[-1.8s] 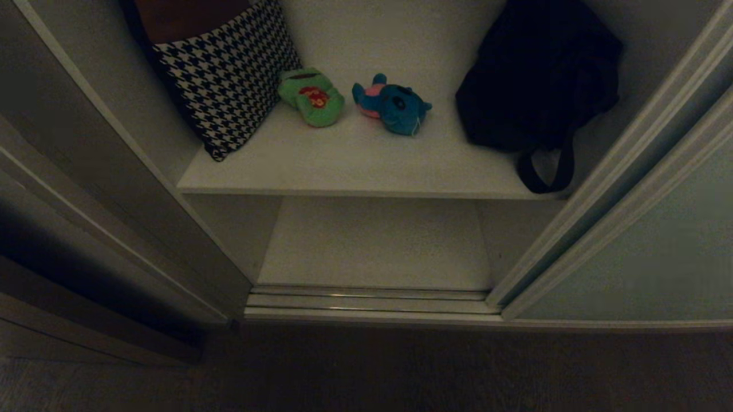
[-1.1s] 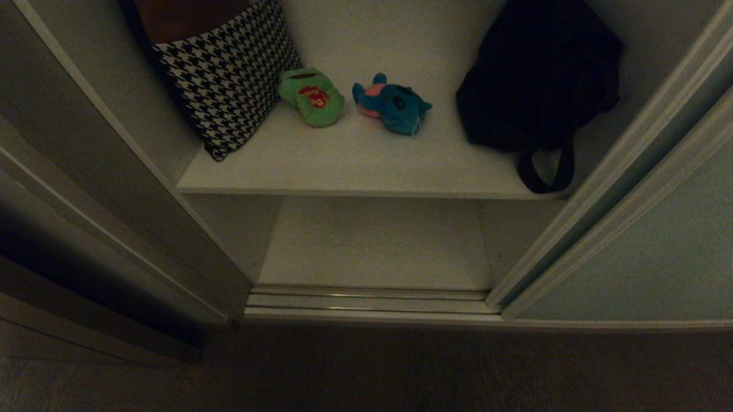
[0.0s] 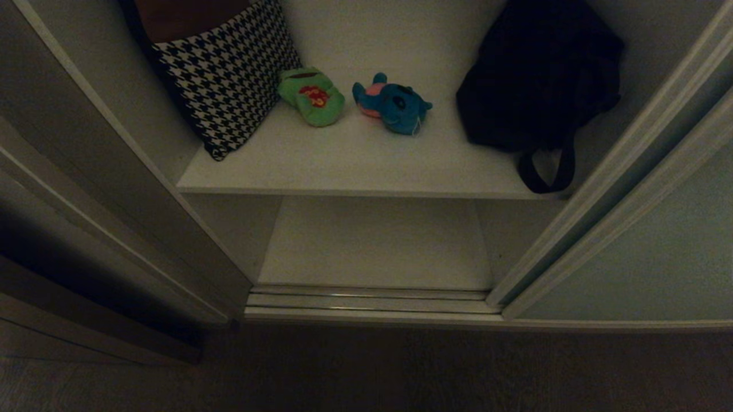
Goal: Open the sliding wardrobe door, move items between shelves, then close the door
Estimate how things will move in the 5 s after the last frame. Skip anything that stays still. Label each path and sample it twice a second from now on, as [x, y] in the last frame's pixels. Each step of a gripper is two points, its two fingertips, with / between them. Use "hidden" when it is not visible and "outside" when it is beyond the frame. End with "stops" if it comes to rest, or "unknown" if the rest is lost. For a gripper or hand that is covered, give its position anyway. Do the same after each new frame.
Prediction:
frosted glass sliding wardrobe door: [651, 239] [651, 239] [651, 239] [651, 239] [651, 239] [651, 239] [651, 239] [650, 239] [649, 238] [644, 226] [626, 199]
robot's right gripper: outside outside outside [727, 129]/[728, 130] [727, 124]/[728, 125] outside outside outside [715, 127]/[715, 128] [684, 120]/[685, 121] [646, 127]/[646, 127]

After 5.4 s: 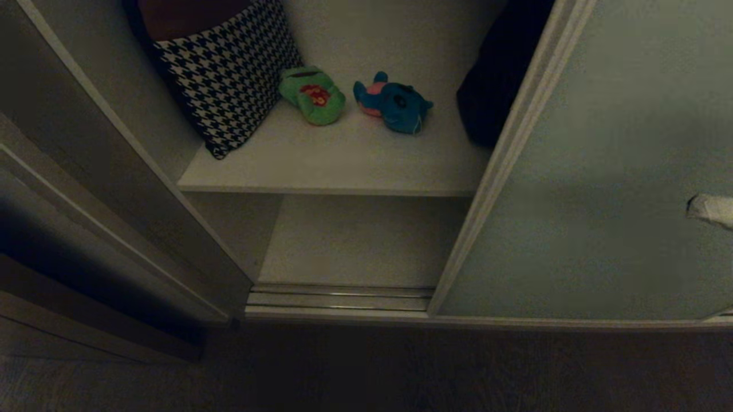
frosted glass sliding wardrobe door: [610, 175] [584, 167] [564, 161] [555, 159] [546, 157] stops
robot's right gripper: [691, 178]/[690, 178] outside outside outside outside outside outside outside outside outside outside

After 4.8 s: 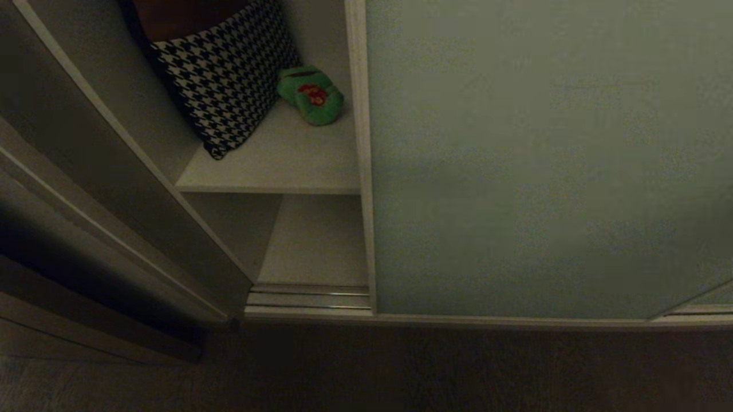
frosted glass sliding wardrobe door: [545, 157] [545, 157] [545, 157] [540, 156] [517, 152] [483, 146] [452, 140] [425, 136] [406, 134] [396, 133] [392, 133]
robot's right gripper: outside outside outside outside outside outside outside outside outside [732, 188]/outside [718, 188]/[719, 188]

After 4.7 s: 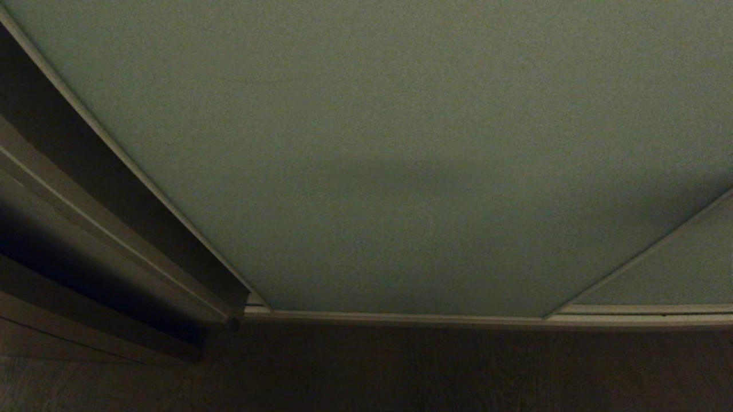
frosted glass sliding wardrobe door: [393, 133] [391, 133] [389, 133] [389, 133] [387, 133] [380, 133] [374, 132] stops
robot's right gripper: [726, 186]/[727, 187] [718, 191]/[718, 192] outside outside [710, 190]/[711, 190] [690, 189]/[690, 190] [711, 198]/[712, 199] [714, 204]/[715, 204] [722, 238]/[724, 238] outside outside

